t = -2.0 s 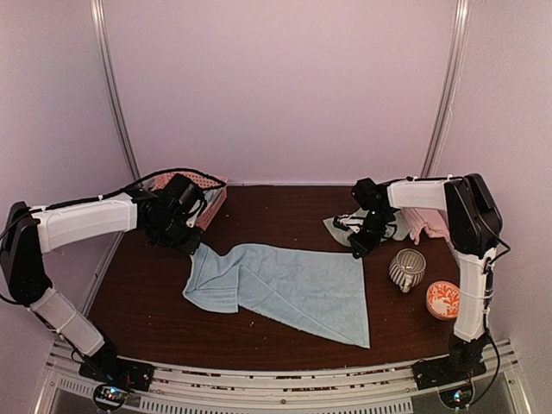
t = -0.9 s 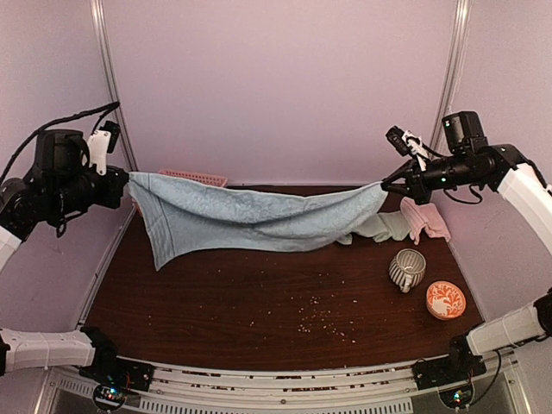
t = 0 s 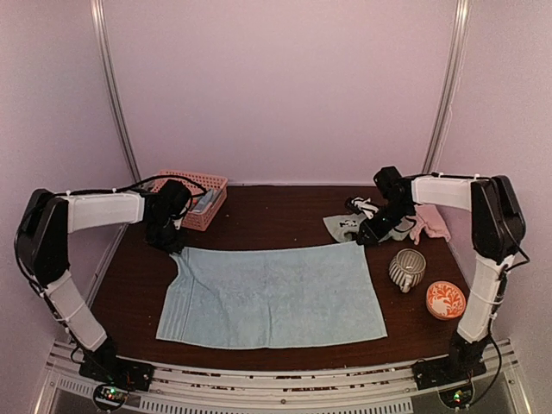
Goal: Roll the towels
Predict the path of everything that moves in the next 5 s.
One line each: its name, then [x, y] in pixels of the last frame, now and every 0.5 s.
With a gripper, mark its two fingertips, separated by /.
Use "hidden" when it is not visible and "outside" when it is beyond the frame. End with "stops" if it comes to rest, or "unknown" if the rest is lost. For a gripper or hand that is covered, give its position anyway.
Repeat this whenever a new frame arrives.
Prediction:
robot's left gripper: [171, 247]/[172, 247] [167, 228]/[180, 230] [180, 291]/[181, 291] [175, 326]/[176, 326] [168, 333]/[168, 333] [161, 334]/[165, 335] [169, 237]/[199, 243] [157, 185]/[191, 192] [147, 216]/[174, 215] [158, 235]/[177, 233] [164, 248]/[179, 245]
robot's right gripper: [358, 241]/[360, 240] [365, 195]/[388, 179] [368, 288]/[369, 276] [378, 326]/[376, 319] [378, 329]/[376, 323] [386, 337]/[384, 330] [363, 268]/[366, 258] [362, 248]/[368, 242] [358, 252]/[363, 248] [358, 251]/[360, 250] [359, 247]/[359, 247]

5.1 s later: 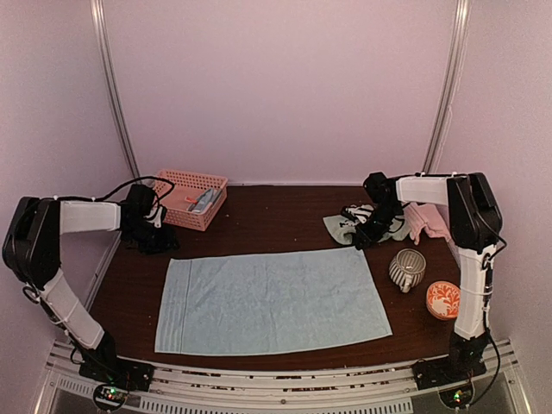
light blue towel: [273, 302] [273, 302] [273, 302] [273, 302] [273, 302] [274, 300] [276, 291] [275, 278] [275, 286] [276, 297] [276, 301]
robot's left gripper: [166, 250]/[179, 247] [167, 260]/[177, 258] [170, 260]/[176, 259] [166, 260]/[173, 257] [172, 260]/[176, 259] [176, 260]/[176, 260] [170, 242]/[170, 242] [167, 227]/[167, 226] [163, 243]/[163, 243] [160, 270]/[160, 270] [163, 284]/[163, 284]
robot's right gripper: [359, 247]/[359, 247] [358, 247]/[359, 246] [358, 246]/[358, 246] [357, 246]/[357, 246] [357, 246]/[357, 246] [357, 246]/[357, 246] [364, 226]/[364, 226] [367, 218]/[367, 218] [374, 238]/[374, 238] [384, 268]/[384, 268] [387, 282]/[387, 282]

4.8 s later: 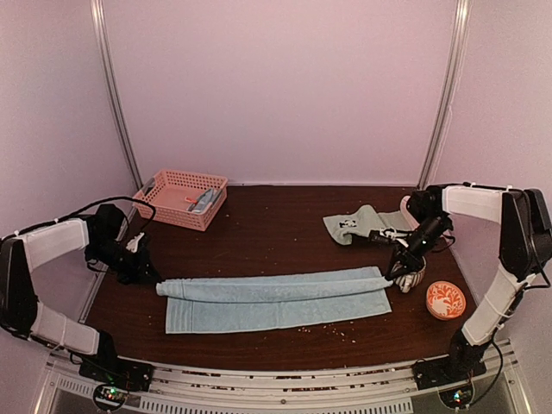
light blue towel: [276, 301] [277, 302] [278, 302] [279, 303] [284, 306] [288, 311] stops
robot's left gripper: [160, 280]/[160, 280] [164, 288]/[165, 288] [166, 298]/[166, 298] [166, 296]/[166, 295] [173, 306]/[173, 306] [176, 320]/[177, 320] [176, 326]/[182, 327] [187, 290]/[191, 291] [198, 286]/[198, 286] [193, 296]/[193, 296] [185, 284]/[185, 284]
robot's right gripper: [387, 277]/[387, 277] [387, 291]/[387, 291] [388, 300]/[388, 300] [390, 299]/[390, 298] [395, 297]/[395, 297] [399, 302]/[399, 302] [405, 313]/[404, 306] [390, 288]/[389, 281] [373, 277]/[374, 273] stops

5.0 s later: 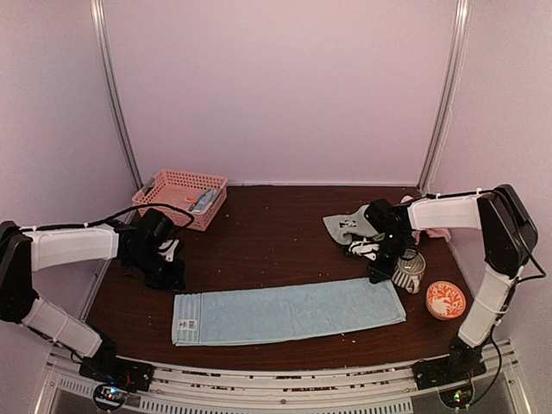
light blue towel: [288, 312] [284, 305] [275, 291] [273, 285] [274, 284] [275, 282] [276, 282] stops
robot's left gripper: [184, 288]/[185, 288] [183, 300]/[183, 300] [171, 286]/[171, 286] [175, 256]/[175, 256] [193, 282]/[193, 282] [194, 285]/[194, 285] [195, 283]/[195, 283] [194, 285]/[195, 285] stops
robot's right gripper: [372, 281]/[374, 277] [372, 280]/[374, 277] [357, 260]/[359, 257] [350, 250]/[354, 244] [364, 255]/[366, 252] [363, 254]/[368, 249] [372, 260]/[379, 255] [367, 263]/[375, 259] [367, 263]/[374, 259] [370, 261]/[372, 259] [367, 259]/[367, 259]

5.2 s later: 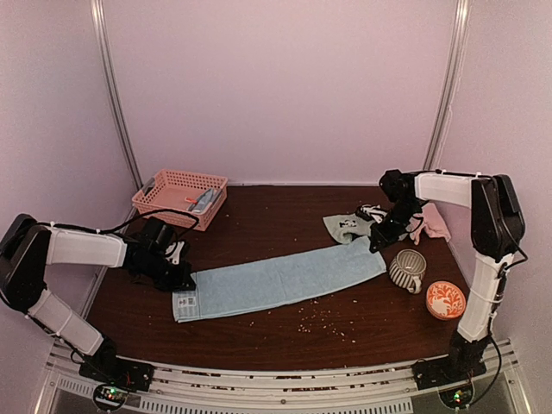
light blue towel: [279, 280] [291, 276] [291, 275] [276, 278] [263, 281] [256, 283] [251, 286] [247, 288] [244, 289] stops
robot's left gripper: [194, 287]/[195, 287] [194, 286]/[195, 286] [195, 290]/[195, 290] [193, 291]/[193, 291] [187, 295]/[187, 294] [184, 296]/[185, 296] [185, 296]/[185, 296] [186, 296]/[187, 296] [187, 295]/[187, 295] [183, 295]/[184, 295] [187, 263]/[187, 262]
robot's right gripper: [372, 250]/[373, 250] [383, 232]/[384, 232] [369, 237]/[369, 237] [325, 249]/[326, 249] [283, 252]/[283, 252] [247, 262]/[248, 262] [224, 277]/[225, 277] [215, 285]/[215, 285] [205, 285]/[205, 285] [202, 292]/[207, 293] [232, 272]/[236, 272]

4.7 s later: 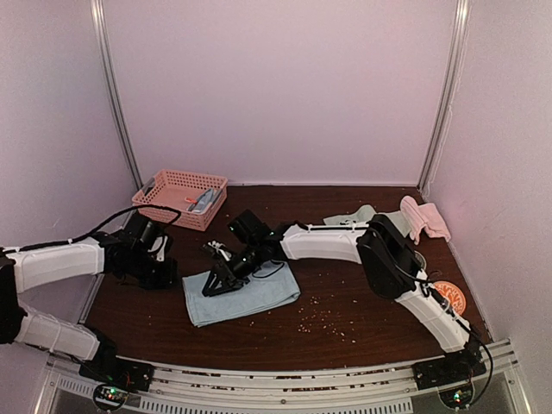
light blue towel: [241, 290] [241, 289] [244, 289] [254, 276] [254, 276] [255, 278] [255, 281] [255, 281] [265, 276] [285, 273] [285, 273]
robot's left gripper: [179, 283]/[179, 283] [198, 273]/[199, 273] [198, 291]/[199, 291] [234, 236]/[235, 236] [270, 262]/[272, 263] [277, 313]/[278, 313] [274, 317]/[274, 318] [228, 251]/[229, 251] [257, 255]/[258, 255] [289, 249]/[289, 249] [274, 261]/[276, 265]
robot's right gripper: [206, 293]/[211, 293] [255, 253]/[257, 252] [274, 268]/[276, 267] [310, 297]/[312, 294] [331, 249]/[332, 248] [330, 249]/[331, 247] [328, 245]/[329, 243] [351, 174]/[376, 160] [351, 198]/[373, 186] [347, 190]/[366, 178] [322, 217]/[332, 208]

